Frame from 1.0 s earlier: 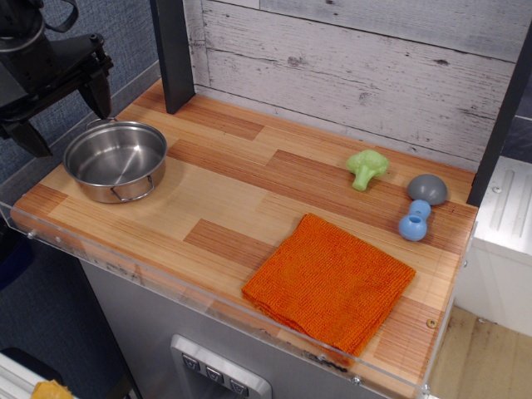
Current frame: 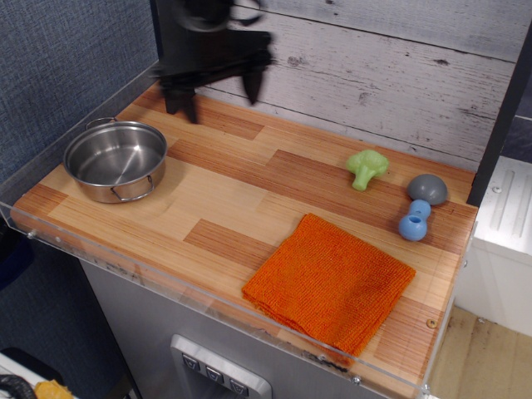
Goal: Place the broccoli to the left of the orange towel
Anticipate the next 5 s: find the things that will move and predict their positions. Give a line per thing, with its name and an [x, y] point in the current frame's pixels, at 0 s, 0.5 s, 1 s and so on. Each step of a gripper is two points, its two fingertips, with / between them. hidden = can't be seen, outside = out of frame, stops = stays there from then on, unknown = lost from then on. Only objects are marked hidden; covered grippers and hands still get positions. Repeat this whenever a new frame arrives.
green toy broccoli: [367, 168] [367, 168] [367, 168] [365, 168] [365, 168] [339, 167] [302, 158] [246, 192] [197, 209] [197, 224] [197, 228]
black robot gripper: [194, 123]/[253, 104] [282, 153]/[341, 141] [334, 166]/[392, 158] [341, 177]/[392, 170] [343, 179]/[391, 173] [316, 179]/[366, 172] [278, 171]/[330, 163] [223, 206]/[275, 195] [174, 224]/[225, 211] [175, 239]/[225, 226] [175, 246]/[229, 228]

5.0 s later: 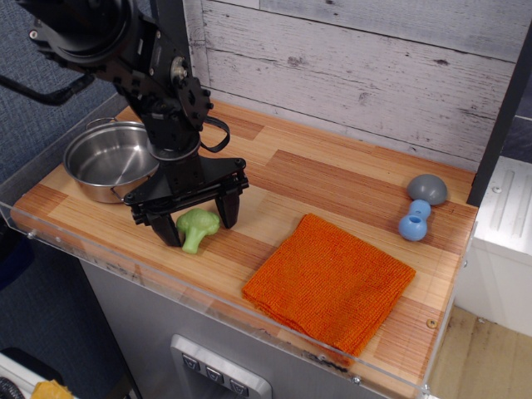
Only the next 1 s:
black robot gripper: [175, 246]/[229, 228] [167, 250]/[226, 229] [175, 206]/[237, 185]

